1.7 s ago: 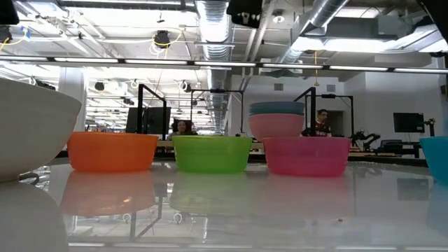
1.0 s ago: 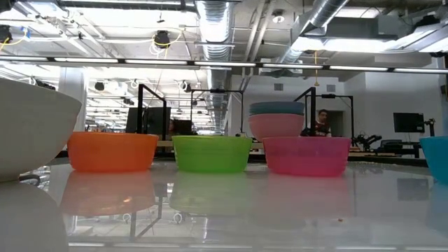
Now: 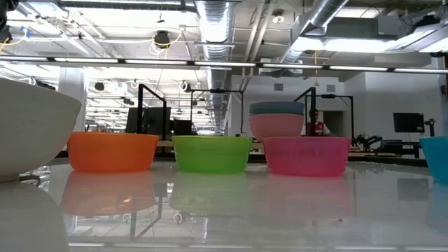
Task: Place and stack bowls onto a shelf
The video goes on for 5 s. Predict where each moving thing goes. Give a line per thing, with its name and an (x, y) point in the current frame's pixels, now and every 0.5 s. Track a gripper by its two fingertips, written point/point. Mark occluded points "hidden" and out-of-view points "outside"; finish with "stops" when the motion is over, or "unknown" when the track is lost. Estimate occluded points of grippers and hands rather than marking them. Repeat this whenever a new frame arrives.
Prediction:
white bowl: (25, 127) (25, 127) (21, 126) (30, 97) (69, 29) (104, 21) (139, 12) (174, 4) (188, 21) (202, 39) (232, 55)
robot's left gripper: outside outside outside outside (67, 58)/(67, 58) (134, 19)/(134, 19) outside outside outside outside outside
robot's right gripper: outside outside outside outside/(222, 6) outside outside outside outside (215, 12)/(216, 12) (225, 36)/(225, 36) (256, 60)/(256, 60)

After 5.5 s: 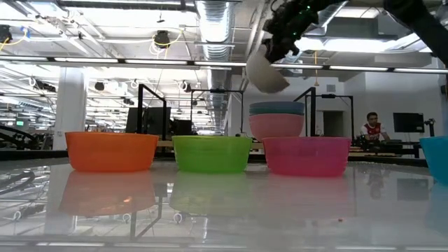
white bowl: (266, 70) (272, 69) (271, 78) (274, 82) (278, 84) (279, 89) (279, 98) (278, 107) (278, 111) stops
robot's right gripper: (259, 65)/(259, 65) (263, 69)/(262, 69) (262, 79)/(262, 79) (265, 83)/(265, 83) (269, 86)/(268, 86) (267, 88)/(267, 88) (271, 104)/(271, 104) (271, 107)/(269, 107) (259, 82)/(257, 84) (256, 15)/(252, 23) outside

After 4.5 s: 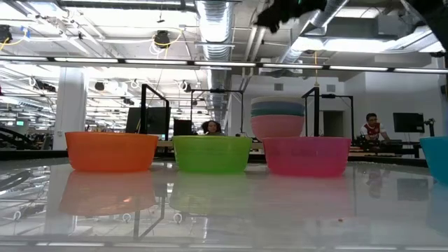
orange bowl: (112, 151) (112, 151) (112, 151) (112, 151) (112, 151) (112, 151) (112, 151) (110, 151) (117, 151) (141, 119) (165, 79)
robot's left gripper: outside outside outside outside (130, 3)/outside (105, 80)/(109, 61) (108, 124)/(116, 110) (97, 151)/(105, 145) (101, 156)/(103, 156) (131, 106)/(131, 106) (155, 66)/(155, 66)
robot's right gripper: (256, 15)/(252, 23) outside outside outside outside outside outside outside outside (284, 15)/(288, 29) outside/(245, 12)

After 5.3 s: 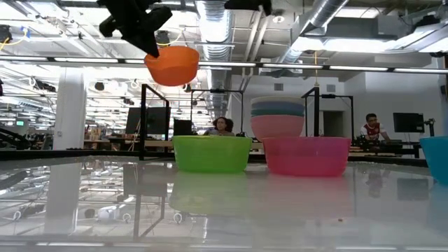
orange bowl: (172, 66) (177, 60) (184, 54) (193, 51) (197, 53) (199, 55) (202, 64) (197, 83) (188, 106) (187, 120) (186, 131)
robot's left gripper: (158, 56)/(158, 56) (163, 49)/(163, 49) (171, 43)/(171, 43) (181, 33)/(181, 33) (184, 33)/(187, 33) (180, 32)/(189, 32) (161, 18)/(171, 16) (131, 17)/(142, 12) (120, 24)/(132, 19) (120, 25)/(132, 20) (118, 28)/(130, 23)
robot's right gripper: (220, 1)/(225, 10) (198, 23)/(206, 30) (200, 41)/(209, 45) (209, 49)/(209, 49) (211, 55)/(212, 55) (213, 57)/(214, 57) (215, 62)/(215, 62) (213, 86)/(213, 86) (201, 107)/(202, 107) (200, 126)/(201, 126) (202, 125)/(205, 126)

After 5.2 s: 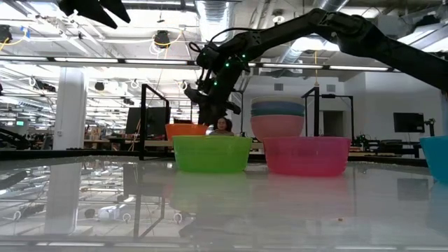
robot's left gripper: (118, 28)/(130, 23) (119, 29)/(130, 23) (122, 30)/(132, 22) (123, 30)/(132, 22) (122, 30)/(132, 22) (122, 34)/(132, 26) (126, 35)/(136, 27) stops
robot's right gripper: (200, 125)/(205, 126) (205, 74)/(214, 79) (274, 3)/(279, 15) outside (340, 25)/(346, 39) (317, 35)/(322, 51) (306, 31)/(311, 48) (305, 36)/(309, 52) stops

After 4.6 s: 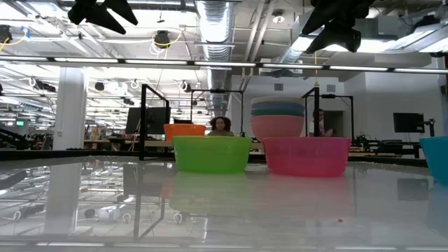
translucent magenta bowl: (307, 156) (307, 156) (307, 156) (307, 156) (307, 156) (307, 156) (307, 156) (313, 156) (317, 139) (281, 78) (228, 10)
robot's left gripper: (126, 33)/(137, 25) (126, 33)/(137, 25) (126, 33)/(137, 25) (126, 33)/(137, 25) (131, 19)/(140, 7) (125, 13)/outside (120, 20)/(128, 3) (117, 24)/(127, 8) (116, 25)/(126, 10) (108, 34)/(118, 21) (100, 41)/(109, 31)
robot's right gripper: (305, 36)/(309, 52) (305, 36)/(309, 52) (305, 36)/(308, 53) (305, 37)/(308, 53) (293, 24)/(296, 44) (288, 40)/(291, 61) (310, 119)/(313, 127) (318, 160)/(320, 160) (327, 162)/(327, 162) (286, 79)/(286, 79) (230, 37)/(231, 37)

